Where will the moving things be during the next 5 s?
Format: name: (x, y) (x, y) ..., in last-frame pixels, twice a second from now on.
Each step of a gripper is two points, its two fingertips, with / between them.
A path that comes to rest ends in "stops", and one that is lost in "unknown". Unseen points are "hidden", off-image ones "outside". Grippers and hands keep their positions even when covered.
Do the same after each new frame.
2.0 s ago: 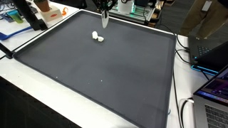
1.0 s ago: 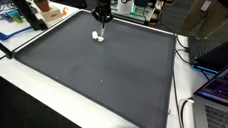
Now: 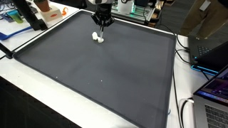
white knife: (102, 32) (102, 33) (102, 34) (102, 35) (100, 38) (99, 39) (99, 39) (100, 37) (101, 27) (106, 35) (110, 26)
large white dough lump: (97, 37) (97, 37) (97, 38) (98, 38) (97, 40) (95, 42) (96, 41) (96, 40) (99, 41) stops
small white dough piece: (102, 41) (102, 41) (102, 41) (102, 42) (101, 45) (99, 46) (100, 45) (101, 43) (106, 44) (108, 45) (109, 43)
gripper: (101, 31)/(102, 31) (101, 32)/(102, 32) (103, 33)/(103, 33) (102, 34)/(103, 34) (101, 36)/(102, 36) (99, 39)/(100, 39) (99, 35)/(99, 36) (101, 32)/(101, 32) (99, 23)/(100, 23) (105, 32)/(106, 32) (109, 24)/(110, 24)

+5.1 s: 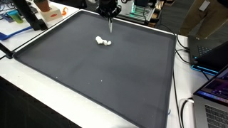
white knife: (110, 24) (113, 19) (113, 20) (111, 30) (109, 37) (109, 38) (111, 36) (112, 34) (116, 27) (122, 12) hidden
small white dough piece: (109, 43) (109, 43) (109, 43) (109, 43) (109, 43) (111, 43) (114, 43) (118, 42) (120, 42) stops
gripper: (110, 21)/(110, 21) (113, 18)/(113, 18) (113, 19)/(113, 19) (110, 30)/(110, 30) (108, 36)/(108, 36) (107, 38)/(108, 38) (105, 38)/(105, 38) (111, 33)/(112, 33) (110, 26)/(111, 26) (118, 13)/(119, 13) outside

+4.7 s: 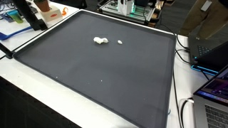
gripper: (122, 3)/(123, 3) outside outside outside outside outside outside (122, 6)/(137, 9) (125, 8)/(138, 14) (126, 10)/(138, 17) (125, 11)/(135, 18)

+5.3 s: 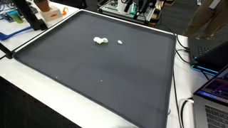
gripper: (125, 12)/(134, 20) (122, 17)/(129, 25) (124, 22)/(131, 31) (124, 24)/(131, 33) (122, 25)/(128, 34) (119, 26)/(124, 35) (118, 26)/(125, 34) (111, 24)/(120, 32) (108, 24)/(117, 32) (99, 26)/(111, 30) (99, 28)/(111, 30)

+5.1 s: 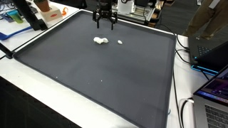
gripper: (99, 29)/(112, 30) (95, 27)/(109, 28) (98, 28)/(111, 27) (100, 31)/(113, 28) (99, 31)/(112, 28) (95, 30)/(109, 28) (99, 27)/(113, 26) (101, 27)/(116, 28) (104, 29)/(118, 30) (104, 30)/(118, 32) (102, 28)/(117, 32)

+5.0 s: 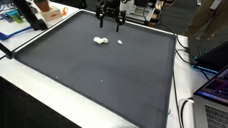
gripper: (102, 28)/(117, 32) (103, 27)/(117, 31) (103, 23)/(118, 28) (102, 23)/(118, 27) (98, 24)/(114, 27) (97, 27)/(113, 31) (94, 32)/(109, 37) (94, 34)/(109, 39) (94, 29)/(108, 35) (94, 30)/(107, 38) (95, 33)/(107, 42)

